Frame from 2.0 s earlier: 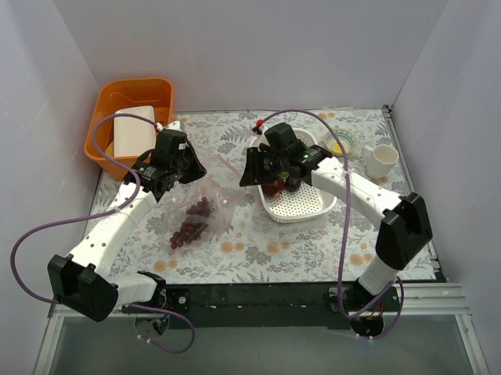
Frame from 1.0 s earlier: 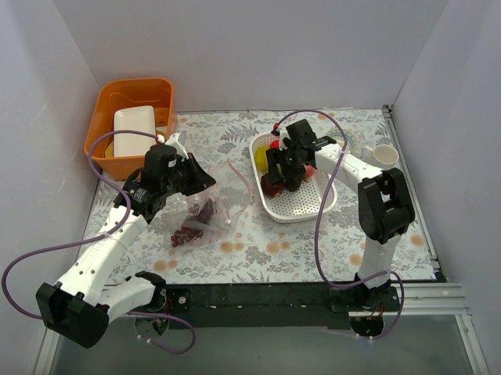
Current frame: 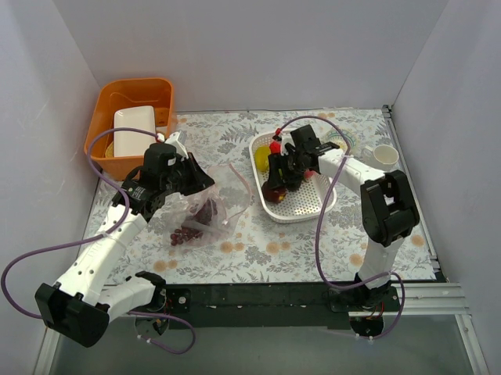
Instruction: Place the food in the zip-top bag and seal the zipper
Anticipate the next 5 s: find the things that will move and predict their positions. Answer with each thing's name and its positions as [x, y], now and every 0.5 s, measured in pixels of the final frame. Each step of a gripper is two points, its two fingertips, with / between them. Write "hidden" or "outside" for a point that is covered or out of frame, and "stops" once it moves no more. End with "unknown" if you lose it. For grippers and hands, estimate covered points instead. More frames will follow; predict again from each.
dark red apple: [274, 191] [281, 182] [310, 196] [314, 200] [311, 200] [308, 199] [302, 197] [295, 198] [296, 199] [294, 199] [270, 179]
robot's right gripper: [267, 187]/[279, 184] [275, 162]/[277, 162] [276, 173]/[293, 171] [296, 187]/[321, 183] [301, 205]/[324, 197] [296, 208]/[317, 200] [291, 204]/[312, 195] [287, 200]/[308, 190] [284, 203]/[304, 193] [282, 202]/[297, 194] [255, 172]/[270, 164]

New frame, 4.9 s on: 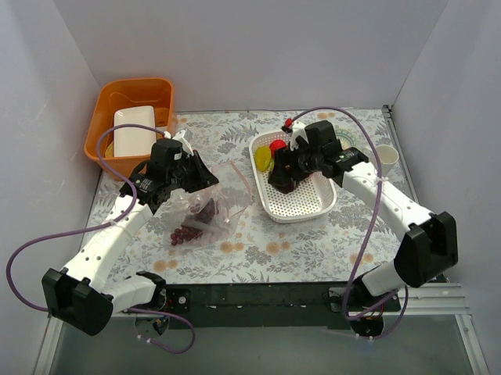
dark red apple: [283, 181] [238, 181] [219, 215] [217, 216] stops
small dark round fruit: [291, 180] [291, 180] [291, 180] [291, 180] [291, 180] [291, 180] [291, 181] [290, 181] [273, 172] [241, 190] [233, 206]
robot's right gripper: [269, 181]/[285, 173] [229, 180]/[242, 173] [227, 182]/[246, 172] [277, 160]/[302, 160] [286, 176]/[309, 177] [286, 184]/[309, 185] [282, 178]/[300, 179] [285, 182]/[299, 183] [264, 170]/[278, 168] [232, 183]/[244, 179] [236, 167]/[259, 159]

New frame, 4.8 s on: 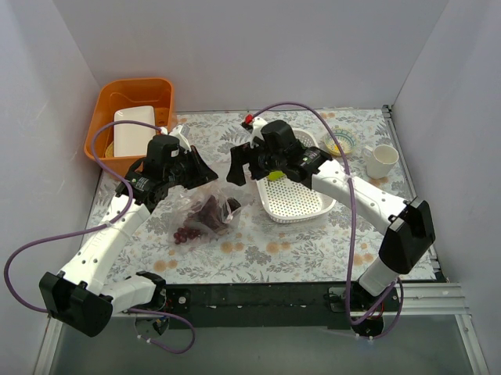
clear zip-top bag: [212, 203] [212, 203] [212, 203] [212, 203] [212, 203] [212, 203] [212, 204] [211, 204] [211, 196] [214, 193] [217, 197]
small dark round fruit: [233, 205] [233, 206] [233, 206] [233, 206] [233, 206] [234, 207] [233, 207] [232, 205] [227, 194] [228, 191] [233, 196]
green pear: [278, 169] [278, 169] [279, 169] [281, 172] [274, 169] [245, 178] [235, 187] [225, 193] [212, 190] [209, 190] [213, 192]
robot's left gripper: [216, 175]/[217, 175] [216, 175]/[217, 175] [217, 175]/[218, 175] [217, 175]/[218, 175] [217, 176]/[218, 175] [217, 177]/[219, 177] [217, 177]/[218, 176] [214, 175]/[215, 175] [206, 170]/[207, 169] [206, 168]/[207, 168] [216, 172]/[217, 172]
robot's right gripper: [228, 177]/[248, 168] [272, 155]/[296, 156] [270, 160]/[293, 163] [272, 166]/[290, 168] [271, 156]/[288, 157] [235, 173]/[251, 166] [226, 184]/[243, 177] [216, 188]/[233, 176] [274, 148]/[299, 147] [287, 168]/[311, 167] [290, 168]/[306, 167]

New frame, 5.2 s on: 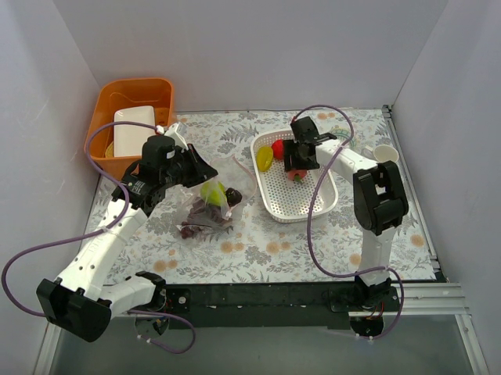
clear zip-top bag: [217, 197] [217, 197] [217, 197] [213, 198] [209, 181] [201, 172] [210, 187] [217, 186] [218, 187] stops
bunch of purple grapes: [200, 220] [200, 220] [200, 220] [198, 220] [200, 212] [193, 206] [197, 216] [204, 216] stops
dark red apple: [212, 216] [212, 216] [212, 216] [209, 214] [207, 202] [203, 195] [207, 209] [214, 208] stops
small dark round fruit: [233, 197] [233, 197] [235, 198] [232, 198] [224, 181] [219, 173] [226, 197] [233, 195] [235, 197] [238, 198] [241, 199]
green pear: [213, 193] [213, 193] [215, 193] [208, 193] [197, 183] [183, 179] [188, 203] [195, 206] [197, 206] [199, 205] [201, 203]
pink peach: [296, 171] [288, 158] [249, 177] [231, 184] [213, 169] [202, 165] [201, 186] [206, 185] [209, 185] [212, 184] [216, 183]
yellow starfruit: [265, 158] [265, 158] hidden hidden [265, 158] [265, 158] [265, 158] [264, 158] [267, 155] [265, 156] [241, 170]
robot's left gripper: [216, 172]/[217, 172] [216, 172]/[217, 172] [219, 172]/[220, 172] [215, 169]/[216, 168] [193, 160]/[194, 160] [179, 139]/[180, 139] [203, 162]/[204, 161] [208, 159]/[209, 159] [211, 160]/[212, 160] [214, 163]/[215, 163] [218, 162]/[219, 162]
robot's right gripper: [288, 170]/[305, 169] [281, 157]/[299, 156] [243, 178]/[259, 172] [216, 188]/[237, 178] [255, 149]/[281, 143] [267, 151]/[291, 150] [257, 153]/[277, 153] [259, 158]/[272, 158] [265, 160]/[272, 160] [269, 147]/[277, 146] [240, 171]/[248, 169]

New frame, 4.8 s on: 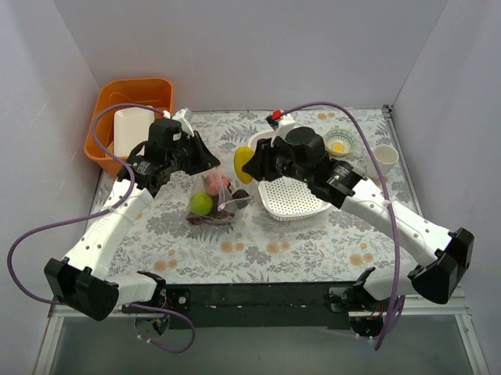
yellow starfruit: [244, 165] [235, 182] stops
bright red tomato: hidden hidden [279, 148] [279, 148] [279, 148] [278, 149] [282, 155] [274, 154] [249, 170] [237, 182] [236, 184]
robot's right gripper: [244, 166]/[252, 164] [233, 181]/[249, 175] [266, 143]/[292, 140] [273, 150]/[295, 147] [268, 149]/[289, 146] [268, 149]/[288, 145] [274, 154]/[288, 152] [270, 152]/[285, 148] [241, 176]/[256, 169] [236, 166]/[260, 155] [286, 153]/[310, 151]

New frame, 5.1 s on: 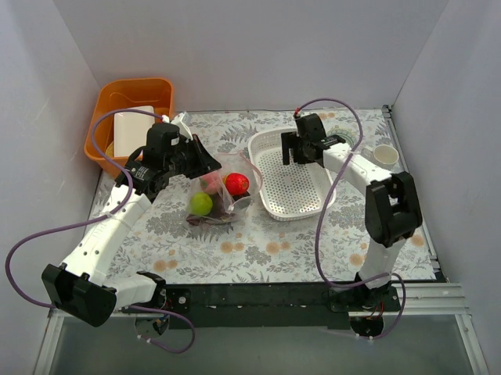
bright red tomato: [236, 184] [236, 184] [236, 184] [236, 184] [236, 184] hidden hidden hidden [218, 191] stops
dark green avocado: [299, 153] [299, 153] [295, 155] [295, 160] [262, 162] [239, 180] [232, 188] [237, 187] [240, 186] [240, 185] [238, 180]
robot's left gripper: [219, 165]/[220, 165] [219, 165]/[220, 165] [219, 165]/[220, 165] [219, 165]/[220, 165] [219, 166]/[220, 165] [218, 167]/[219, 167] [215, 168]/[216, 168] [214, 168]/[216, 167] [215, 168]/[216, 167] [216, 168]/[217, 168] [237, 182]/[239, 181]
robot's right gripper: [286, 160]/[309, 157] [281, 147]/[303, 143] [287, 156]/[302, 152] [287, 157]/[302, 154] [252, 161]/[267, 156] [222, 187]/[236, 181] [216, 183]/[230, 175] [215, 170]/[230, 164] [244, 163]/[262, 158] [252, 179]/[252, 179] [249, 164]/[249, 164]

